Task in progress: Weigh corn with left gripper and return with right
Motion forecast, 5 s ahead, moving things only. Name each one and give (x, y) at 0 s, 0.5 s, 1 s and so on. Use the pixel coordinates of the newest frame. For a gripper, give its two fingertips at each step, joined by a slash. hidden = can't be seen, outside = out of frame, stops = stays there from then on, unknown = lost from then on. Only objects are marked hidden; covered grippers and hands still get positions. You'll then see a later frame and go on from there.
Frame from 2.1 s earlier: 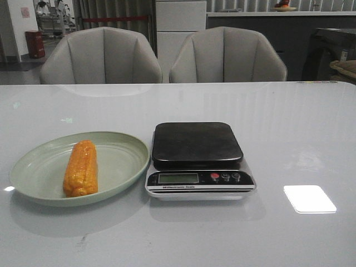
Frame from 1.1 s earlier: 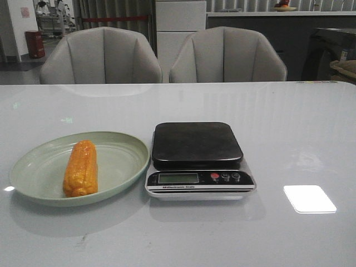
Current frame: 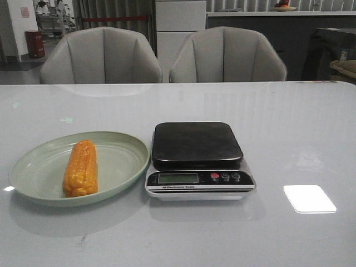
orange corn cob: (81, 169) (81, 169) (81, 169) (81, 169) (86, 163) (120, 121) (172, 119) (199, 132) (212, 143) stops
robot's left gripper: outside outside outside (55, 133)/(89, 134) (72, 178)/(98, 179) (109, 130)/(126, 128) (182, 120)/(199, 117) (183, 136)/(216, 131) (169, 56)/(205, 46) outside outside

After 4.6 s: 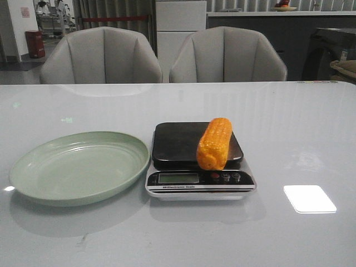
orange corn cob: (214, 144) (214, 144) (214, 144) (214, 144) (214, 144) (214, 144) (214, 144) (214, 144) (204, 130) (154, 108) (98, 114)
robot's right gripper: outside outside outside outside outside outside (230, 65)/(279, 78) (189, 110)/(233, 117) (195, 153)/(227, 157) (128, 105)/(159, 112) (71, 140)/(105, 147)

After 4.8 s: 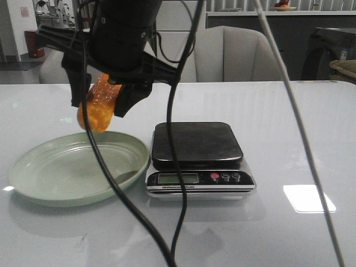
orange corn cob: (101, 102) (93, 132) (86, 162) (85, 169) stops
robot's right gripper: (82, 109)/(115, 117) (62, 166)/(98, 170) (71, 126)/(112, 131) (170, 66)/(208, 67) (251, 36)/(296, 39) outside outside outside stops

